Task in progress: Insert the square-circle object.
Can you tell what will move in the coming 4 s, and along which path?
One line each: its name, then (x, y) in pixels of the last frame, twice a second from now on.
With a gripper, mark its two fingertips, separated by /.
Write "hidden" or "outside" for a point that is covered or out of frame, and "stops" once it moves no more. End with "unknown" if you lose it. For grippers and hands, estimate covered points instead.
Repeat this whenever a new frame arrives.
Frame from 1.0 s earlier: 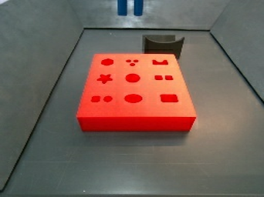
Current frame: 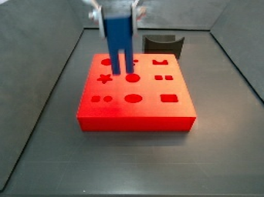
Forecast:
blue two-pronged square-circle peg: (120, 44) (104, 67) (97, 72) (95, 75) (98, 77) (96, 77) (96, 81) (98, 87) (100, 95)
gripper: (130, 35)/(107, 37) (114, 57)/(92, 59) (105, 64)/(84, 65) (102, 69)/(81, 70) (109, 71)/(88, 72) (102, 71)/(82, 72) (105, 76)/(85, 77) (105, 82)/(86, 83) (109, 89)/(91, 90)

